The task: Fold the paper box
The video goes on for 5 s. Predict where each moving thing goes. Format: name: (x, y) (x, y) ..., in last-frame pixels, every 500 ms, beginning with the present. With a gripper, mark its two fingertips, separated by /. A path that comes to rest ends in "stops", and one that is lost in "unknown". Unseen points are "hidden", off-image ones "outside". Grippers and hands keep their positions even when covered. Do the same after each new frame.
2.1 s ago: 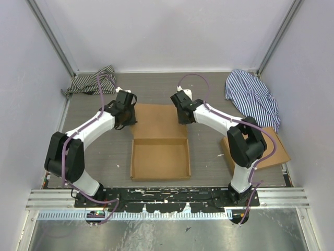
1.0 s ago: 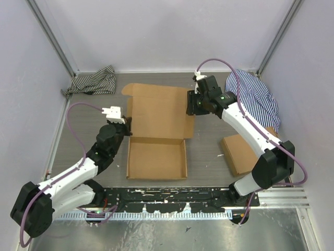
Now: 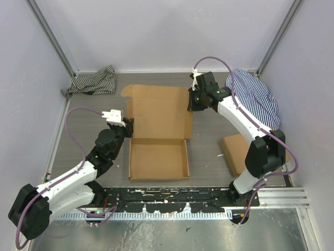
brown cardboard box: (159, 132) (163, 123) (163, 125) (162, 127) (163, 128) (162, 129) (161, 125) (161, 127) stops
robot's left gripper: (128, 117)/(132, 118) (110, 109)/(126, 107) (111, 100)/(130, 101) (113, 103)/(130, 104) (118, 100)/(133, 101) (125, 103)/(133, 103) (129, 102)/(129, 102) (128, 108)/(128, 108) (117, 111)/(130, 110) (120, 106)/(134, 106) (126, 104)/(132, 104)
robot's right gripper: (189, 109)/(190, 109) (194, 104)/(195, 104) (195, 109)/(195, 108) (195, 111)/(195, 110) (194, 113)/(195, 113) (193, 113)/(194, 113) (192, 109)/(193, 109) (193, 109)/(193, 109) (191, 109)/(192, 109) stops

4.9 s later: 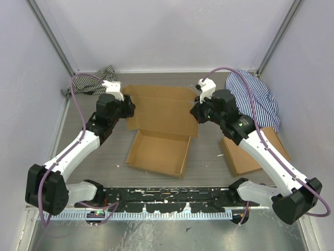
brown cardboard box: (161, 130) (157, 127) (156, 128) (150, 137) (150, 143) (150, 150) (149, 154) (153, 153) (154, 155) (153, 151) (153, 138)
robot's left gripper: (125, 105)/(134, 105) (127, 102)/(127, 102) (124, 110)/(124, 110) (120, 118)/(120, 118) (119, 126)/(119, 126) (120, 134)/(120, 134) (121, 140)/(121, 140) (123, 141)/(123, 141) (125, 142)/(125, 142) (123, 139)/(123, 139) (119, 132)/(119, 132)
robot's right gripper: (191, 111)/(191, 111) (190, 110)/(190, 110) (185, 107)/(186, 107) (181, 120)/(181, 120) (180, 128)/(181, 128) (181, 141)/(182, 141) (183, 153)/(186, 153) (186, 148)/(187, 148) (183, 151)/(183, 151) (179, 147)/(179, 147) (176, 123)/(177, 123)

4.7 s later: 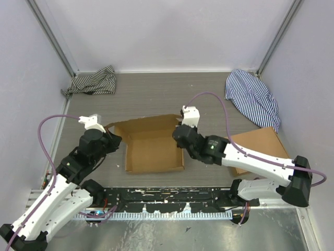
brown cardboard box: (153, 144) (153, 133) (152, 124) (152, 124) (153, 123) (154, 120) (152, 121) (150, 131) (149, 135) (148, 133) (144, 135)
robot's left gripper: (120, 137)/(120, 137) (122, 120)/(122, 120) (124, 116)/(124, 116) (124, 116)/(124, 116) (124, 116)/(124, 116) (123, 113)/(123, 113) (125, 113)/(125, 113) (119, 125)/(124, 124) (115, 132)/(122, 131) (116, 132)/(123, 131) (116, 140)/(125, 139)
robot's right gripper: (179, 134)/(180, 134) (172, 122)/(179, 121) (186, 119)/(201, 117) (183, 116)/(195, 112) (181, 112)/(183, 112) (179, 105)/(180, 105) (179, 112)/(180, 112) (176, 120)/(177, 120) (176, 123)/(177, 123) (172, 121)/(173, 121) (168, 143)/(179, 140)

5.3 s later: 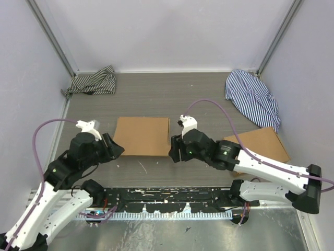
brown cardboard box: (142, 136) (142, 138) (148, 135) (157, 126) (159, 124) (159, 124) (159, 124) (159, 124) (158, 125) stops
robot's left gripper: (115, 151)/(123, 149) (121, 142)/(128, 140) (126, 142)/(132, 141) (140, 128)/(146, 127) (126, 126)/(141, 124) (121, 133)/(137, 131) (123, 134)/(139, 133) (128, 131)/(143, 130) (129, 135)/(145, 134) (124, 139)/(140, 138) (127, 144)/(142, 143)
robot's right gripper: (170, 153)/(181, 149) (164, 140)/(167, 139) (165, 141)/(166, 140) (178, 129)/(180, 129) (179, 122)/(196, 121) (177, 137)/(193, 136) (175, 141)/(192, 138) (175, 140)/(193, 138) (174, 141)/(191, 139) stops

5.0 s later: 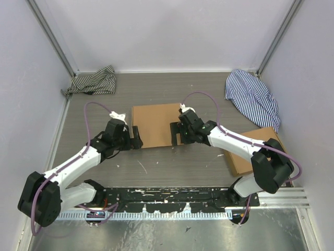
robot's left gripper: (127, 144)/(142, 143) (132, 145)/(146, 144) (132, 147)/(145, 146) (131, 146)/(144, 145) (130, 147)/(144, 146) (130, 147)/(143, 146) (130, 148)/(143, 147) (130, 149)/(143, 148) (127, 150)/(139, 150) (131, 148)/(131, 148) (133, 144)/(133, 144)
robot's right gripper: (173, 142)/(190, 140) (170, 144)/(186, 141) (170, 145)/(185, 142) (172, 145)/(185, 143) (171, 144)/(184, 142) (171, 143)/(184, 142) (170, 144)/(183, 142) (171, 146)/(184, 145) (175, 147)/(186, 146) (178, 138)/(181, 137) (160, 93)/(163, 92)

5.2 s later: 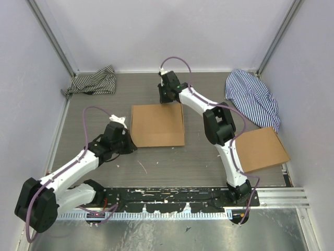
brown cardboard box: (158, 125) (158, 130) (154, 136) (153, 138) (154, 140) stops
robot's left gripper: (136, 147)/(136, 147) (138, 150)/(138, 150) (135, 153)/(135, 153) (138, 156)/(138, 156) (147, 151)/(149, 151) (171, 163)/(172, 164) (177, 161)/(177, 161) (174, 160)/(174, 160) (171, 154)/(178, 157) (124, 135)/(142, 134) (106, 138)/(125, 136)
robot's right gripper: (160, 101)/(162, 101) (154, 108)/(156, 108) (147, 117)/(149, 116) (146, 118)/(148, 117) (162, 116)/(163, 116) (179, 119)/(181, 119) (173, 120)/(175, 119) (171, 119)/(173, 119) (175, 117)/(184, 115) (188, 122)/(206, 121) (193, 129)/(212, 128)

